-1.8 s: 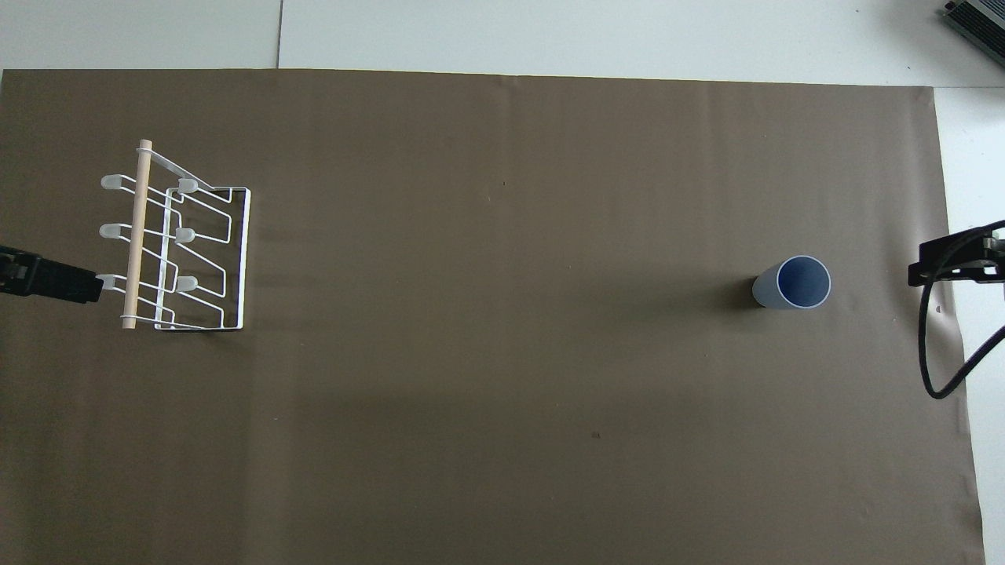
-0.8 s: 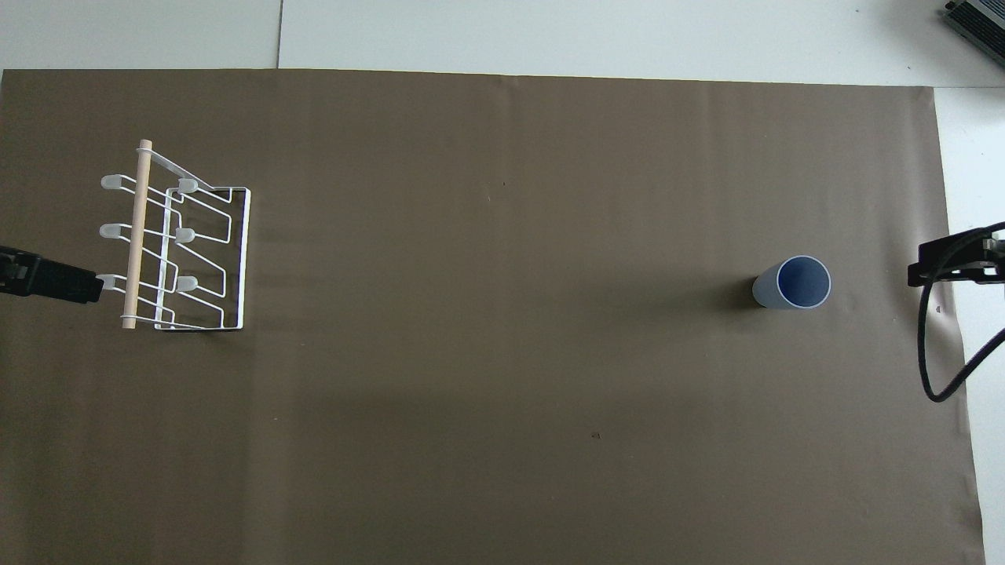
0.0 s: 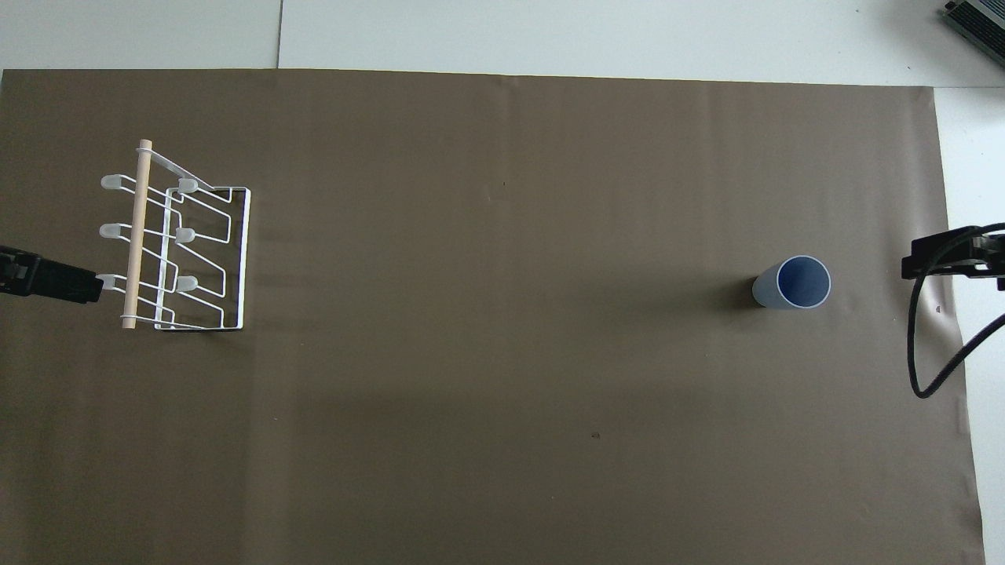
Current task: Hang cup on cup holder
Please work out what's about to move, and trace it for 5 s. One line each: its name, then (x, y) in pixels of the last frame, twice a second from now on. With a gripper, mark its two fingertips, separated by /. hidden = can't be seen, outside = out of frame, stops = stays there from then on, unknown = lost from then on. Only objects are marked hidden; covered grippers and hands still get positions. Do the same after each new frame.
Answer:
light blue cup: (791, 284) (791, 284) (791, 284) (791, 284) (791, 284) (791, 284) (789, 278) (780, 249) (728, 208) (641, 198) (603, 172)
robot's left gripper: (87, 290)/outside (86, 290)/outside (86, 290)/outside (86, 290)/outside (86, 290)/outside (86, 290)/outside (86, 291)/outside (86, 291)/outside (86, 291)/outside (87, 292)/outside (123, 284)/(31, 295)
robot's right gripper: (999, 279)/(910, 268) (986, 283)/(901, 274) (917, 262)/(852, 264) (876, 265)/(816, 268) (856, 274)/(799, 277) (850, 269)/(798, 271) (821, 271)/(816, 271) (813, 250)/(811, 250) (767, 209)/(765, 209) (668, 202)/(666, 201) (640, 188)/(640, 186)

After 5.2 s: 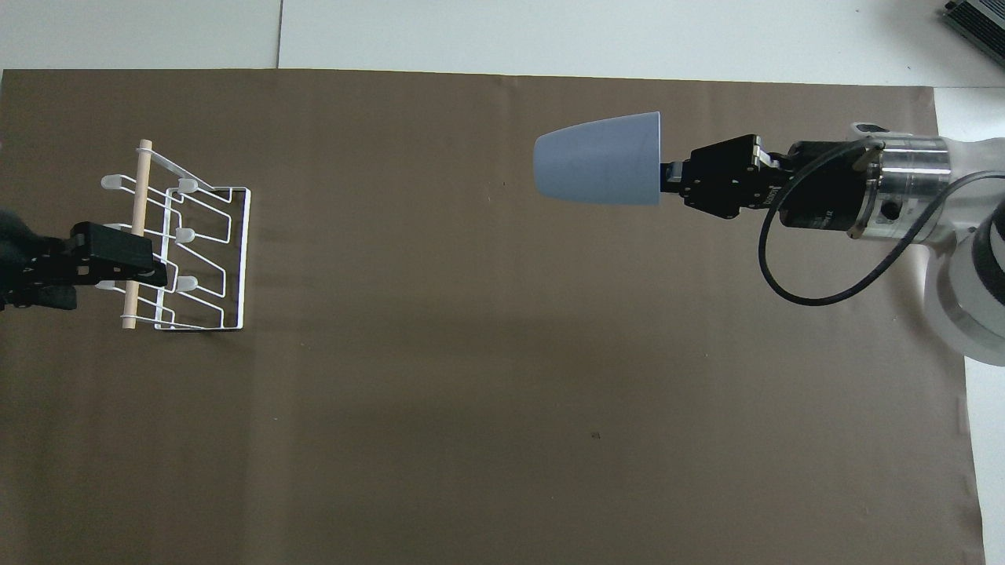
light blue cup: (600, 160) (559, 151) (521, 164) (488, 174) (469, 177) (460, 179) (454, 182) stops
robot's left gripper: (151, 277)/(65, 299) (242, 234)/(179, 295) (276, 178)/(247, 274) (288, 111)/(292, 215) (330, 99)/(341, 186) (339, 104)/(351, 187) (388, 136)/(397, 219) (407, 151)/(416, 237) (428, 155)/(439, 241) stops
robot's right gripper: (637, 177)/(637, 175) (587, 175)/(588, 172) (549, 187)/(549, 184) (523, 199)/(523, 197) (501, 204)/(501, 201) (501, 204)/(501, 201) (492, 207)/(492, 205) stops

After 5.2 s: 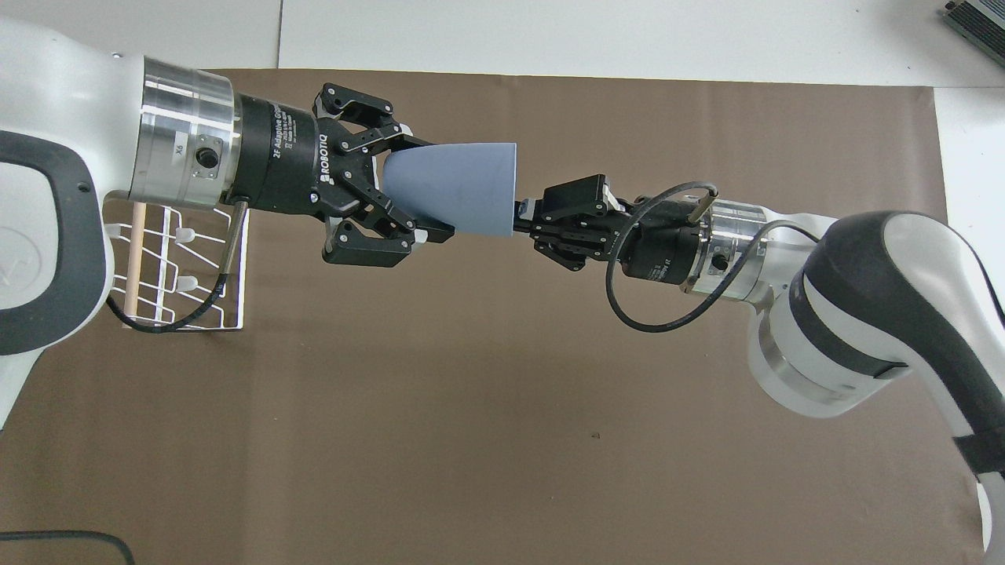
light blue cup: (452, 187) (452, 187) (452, 187) (458, 190) (461, 196) (460, 202) (455, 204) (429, 223) (377, 249) (309, 235) (227, 203)
robot's left gripper: (430, 155)/(442, 227) (429, 155)/(441, 228) (429, 155)/(441, 228) (429, 155)/(440, 228) (433, 167)/(444, 239) (431, 170)/(443, 242) (428, 170)/(439, 242) (402, 184)/(411, 254) (355, 212)/(352, 278) (286, 195)/(275, 257) (196, 157)/(183, 216)
robot's right gripper: (491, 212)/(491, 210) (491, 213)/(491, 210) (491, 213)/(491, 210) (492, 212)/(492, 209) (492, 214)/(493, 201) (499, 227)/(502, 188) (515, 229)/(518, 186) (587, 242)/(570, 208) (694, 244)/(644, 229) (802, 220)/(733, 221) (902, 235)/(821, 230)

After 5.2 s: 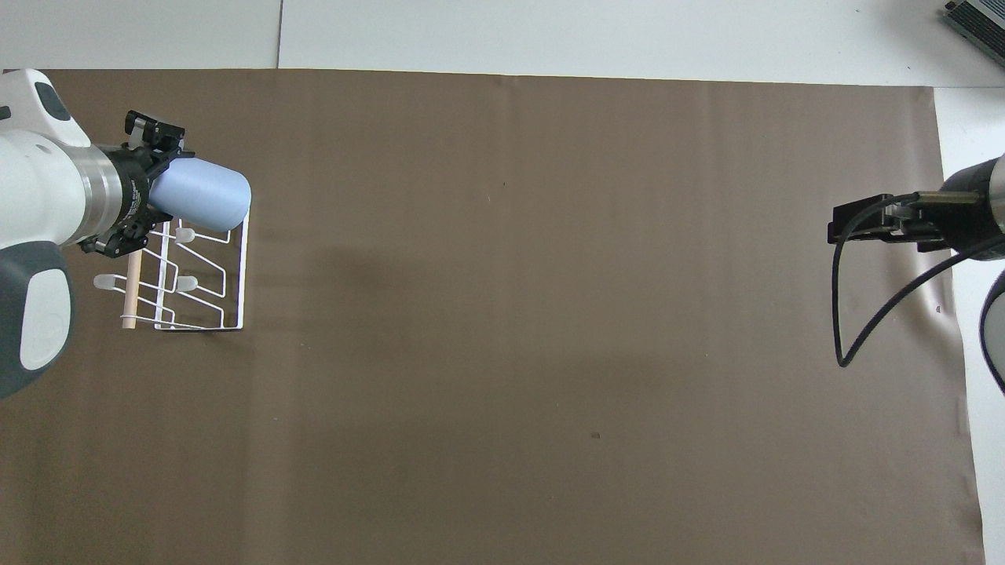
light blue cup: (201, 193) (182, 185) (179, 177) (177, 176) (178, 181) (188, 193) (197, 201) stops
robot's left gripper: (179, 152)/(162, 210) (162, 146)/(132, 194) (163, 138)/(126, 179) (161, 136)/(120, 173) (167, 142)/(124, 176) (182, 160)/(138, 190) (190, 167)/(151, 201) (188, 168)/(154, 206) (187, 176)/(158, 217) (186, 179)/(159, 220) (184, 180)/(155, 225)
robot's right gripper: (917, 240)/(834, 232) (986, 275)/(896, 261) (998, 276)/(910, 269) outside/(924, 264) outside/(929, 272) stops

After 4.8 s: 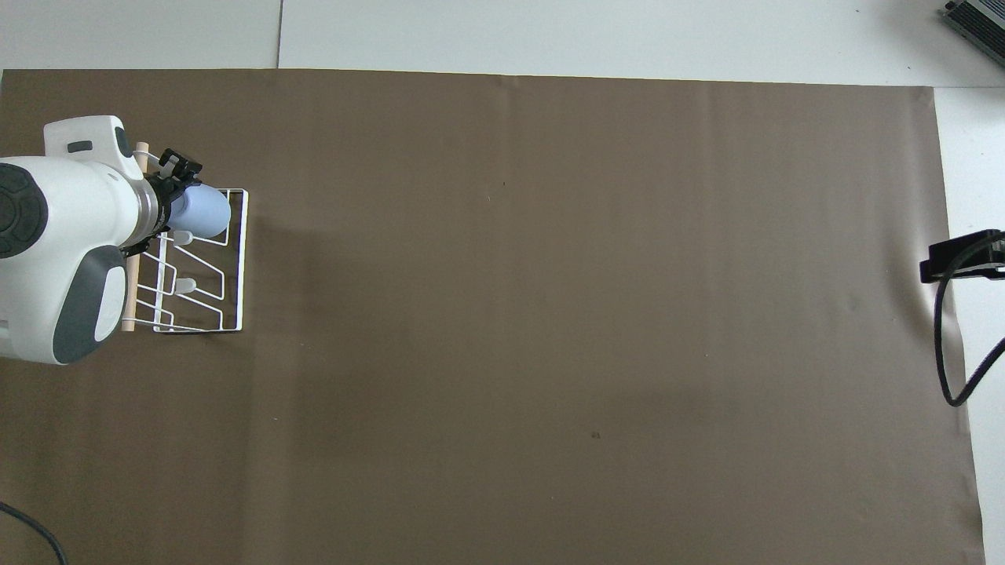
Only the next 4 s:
robot's left gripper: (185, 179)/(158, 221) (184, 182)/(148, 235) (176, 182)/(136, 237) (181, 186)/(131, 240) (179, 245)/(99, 269) (153, 269)/(63, 266) (139, 266)/(46, 260) (134, 272)/(44, 267) (125, 270)/(34, 264)

